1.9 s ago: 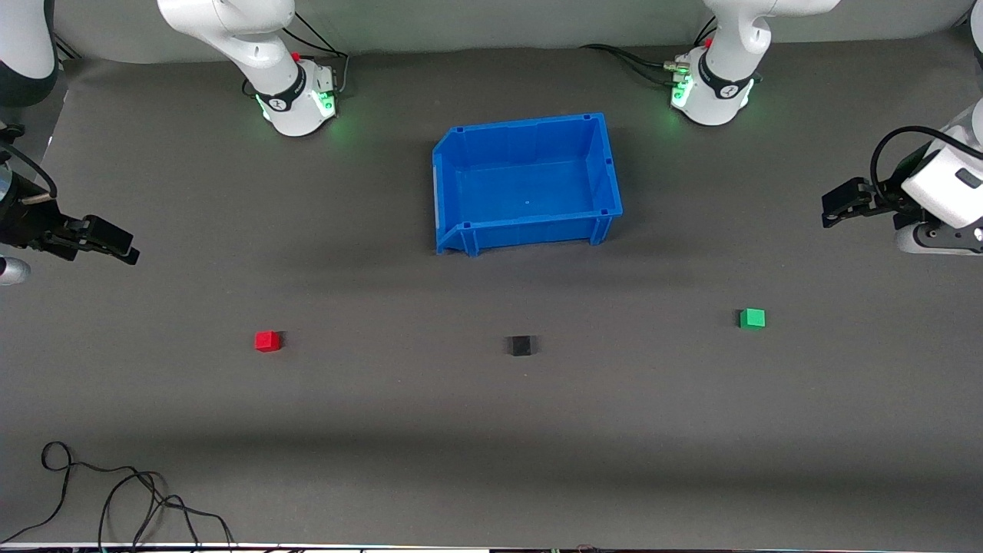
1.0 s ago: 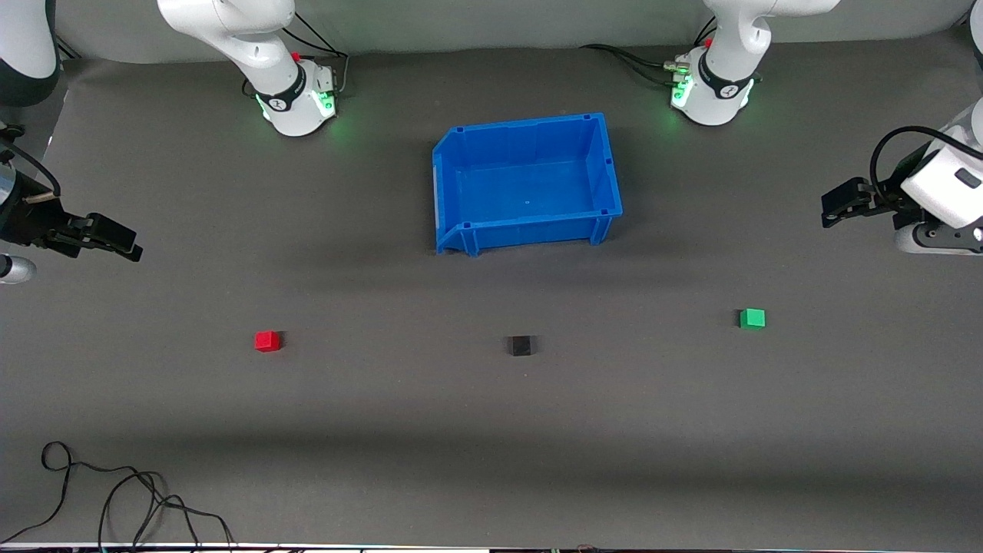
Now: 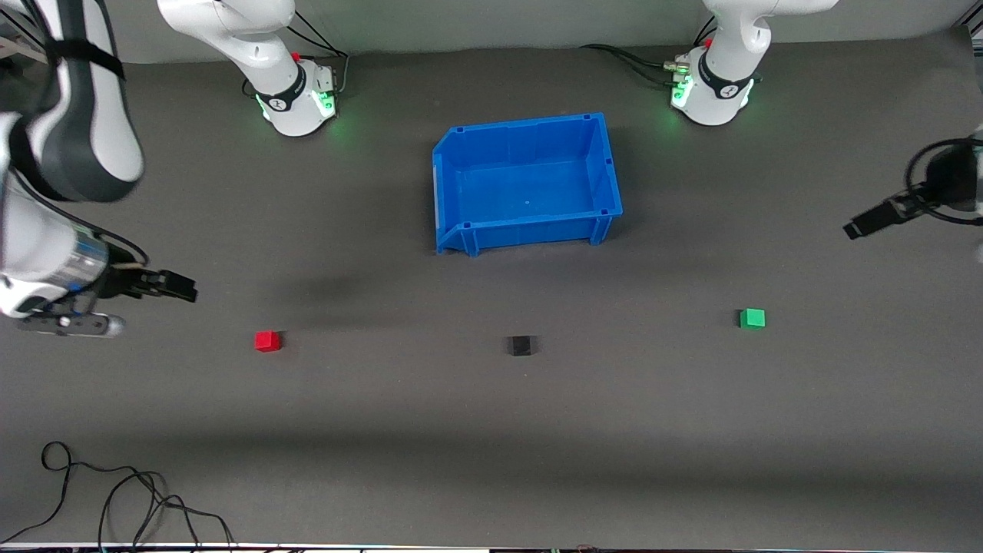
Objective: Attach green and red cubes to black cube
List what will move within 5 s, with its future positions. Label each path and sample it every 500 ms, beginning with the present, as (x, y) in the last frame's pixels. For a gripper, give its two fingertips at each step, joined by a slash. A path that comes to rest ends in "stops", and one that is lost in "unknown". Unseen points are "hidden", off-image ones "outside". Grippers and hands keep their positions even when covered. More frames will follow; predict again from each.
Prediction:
green cube: (753, 318) (753, 318) (753, 318) (753, 318) (753, 318) (753, 318) (749, 323) (742, 333) (716, 343) (643, 342) (593, 340)
robot's left gripper: (850, 232)/(903, 208) (887, 260)/(897, 206) (881, 297)/(871, 240) (828, 327)/(816, 279) (795, 331)/(784, 290) (773, 333)/(766, 294) (760, 334)/(754, 301) (757, 333)/(755, 318) (721, 357)/(718, 340) (645, 354)/(643, 337) (586, 349)/(586, 333)
robot's right gripper: (144, 294)/(193, 297) (189, 320)/(232, 322) (227, 331)/(266, 333) (239, 334)/(277, 336) (249, 339)/(285, 341) (252, 345)/(284, 347) (255, 351)/(282, 353) (263, 352)/(289, 353) (262, 351)/(288, 353) (265, 352)/(284, 354) (272, 354)/(273, 354)

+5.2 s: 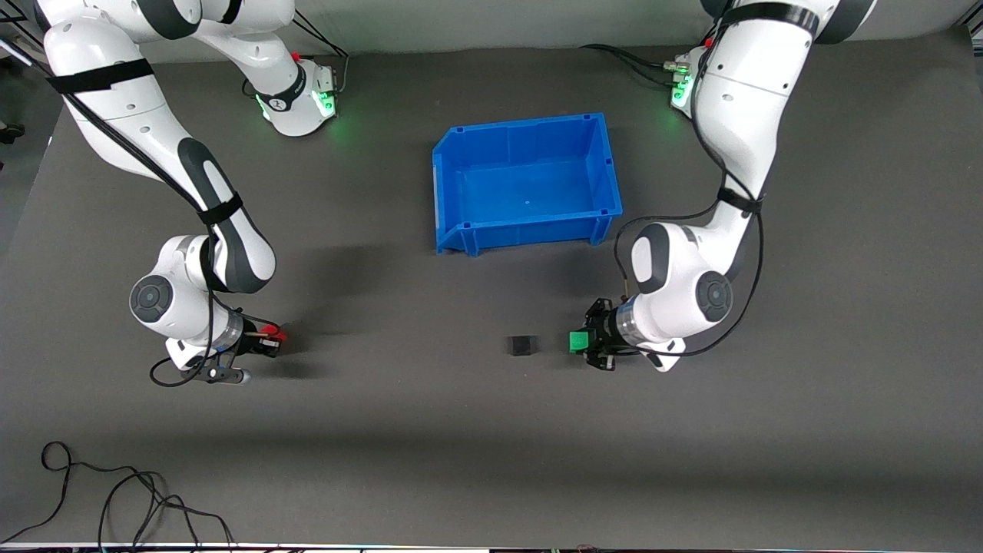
red cube: (273, 333) (272, 333) (271, 334) (273, 335) (274, 336) (269, 338) (261, 339) (256, 341) (282, 342) (316, 343) (359, 343)
green cube: (579, 341) (565, 346) (552, 350) (543, 349) (533, 348) (520, 345) stops
black cube: (521, 346) (521, 346) (520, 346) (517, 347) (514, 348) (503, 348) stops
robot's left gripper: (579, 351)/(578, 335) (567, 359)/(567, 343) (552, 361)/(551, 345) (542, 357)/(541, 341) (536, 356)/(534, 340) (521, 354)/(519, 339) (519, 354)/(517, 334) (545, 372)/(543, 332) (628, 372)/(639, 329) (704, 348)/(736, 313) (768, 323)/(814, 308)
robot's right gripper: (272, 354)/(273, 354) (259, 354)/(287, 354) (250, 361)/(289, 349) (255, 349)/(292, 335) (254, 346)/(291, 332) (255, 348)/(284, 337) (252, 347)/(273, 341) (254, 347)/(271, 342) (270, 345)/(285, 345) (314, 346)/(326, 353) (367, 345)/(373, 358)

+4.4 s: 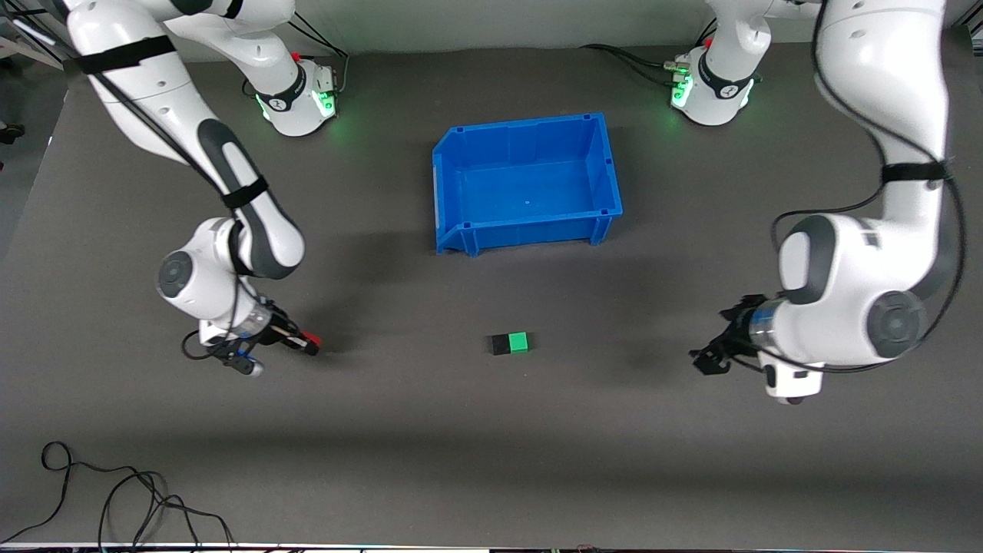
red cube: (309, 343) (352, 343) (395, 344) (434, 344) (471, 340) (479, 342) stops
robot's left gripper: (694, 354)/(723, 317) (758, 328)/(802, 310) (817, 267)/(873, 267) (823, 231)/(888, 235) (822, 223)/(887, 228) (820, 219)/(887, 224) stops
robot's right gripper: (303, 345)/(315, 352) (358, 345)/(365, 358) (399, 343)/(402, 359) (432, 338)/(432, 355) (469, 333)/(469, 350) (476, 334)/(476, 350) (477, 340)/(478, 357) (479, 342)/(479, 359) (479, 342)/(479, 359) (480, 336)/(481, 377) (426, 327)/(434, 374)

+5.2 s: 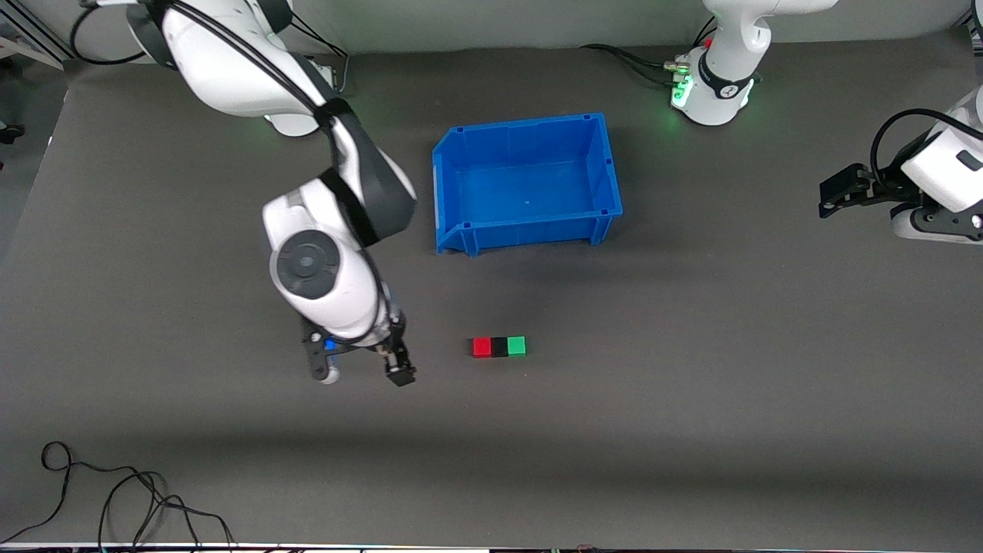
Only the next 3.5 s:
robot's right gripper: (394, 322)/(409, 370) (282, 328)/(324, 359) (158, 332)/(212, 344) (54, 320)/(118, 321) (53, 304)/(117, 305) (34, 288)/(95, 291) (57, 269)/(114, 270) (60, 269)/(117, 270)

